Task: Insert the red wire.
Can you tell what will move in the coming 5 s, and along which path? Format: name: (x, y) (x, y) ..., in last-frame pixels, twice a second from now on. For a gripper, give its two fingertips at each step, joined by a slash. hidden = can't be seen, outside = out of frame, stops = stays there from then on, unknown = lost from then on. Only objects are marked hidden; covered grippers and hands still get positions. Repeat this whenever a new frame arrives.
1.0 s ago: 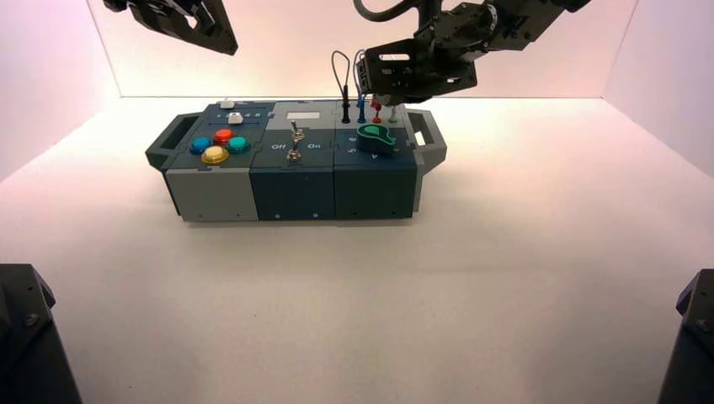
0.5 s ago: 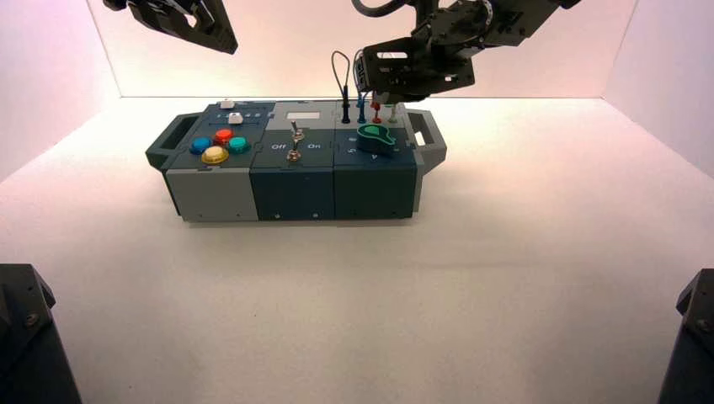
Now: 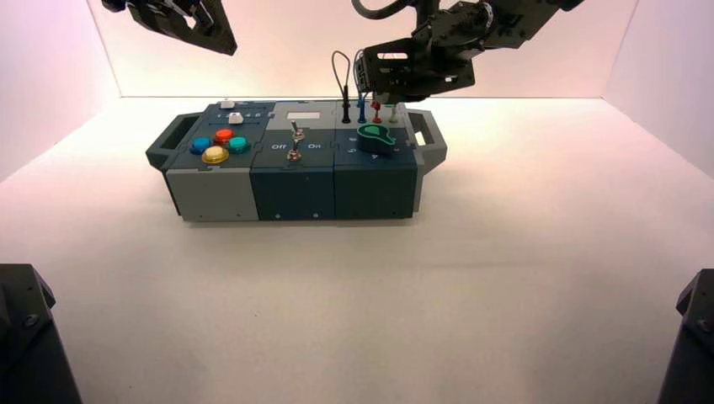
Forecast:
robot's left gripper: (202, 36)/(225, 42) (201, 37)/(225, 43) (201, 37)/(225, 43) (201, 37)/(225, 43) (201, 37)/(225, 43) (201, 35)/(225, 41) (200, 35)/(224, 41) (190, 23)/(215, 28) stops
robot's right gripper: (375, 95)/(378, 94) (377, 94)/(380, 94) (377, 93)/(380, 92) (377, 94)/(380, 94) (376, 99)/(379, 99) (373, 106)/(376, 106) (371, 107)/(374, 107) (370, 110)/(378, 109) (355, 116)/(388, 114) (352, 119)/(390, 115) (357, 98)/(396, 95)

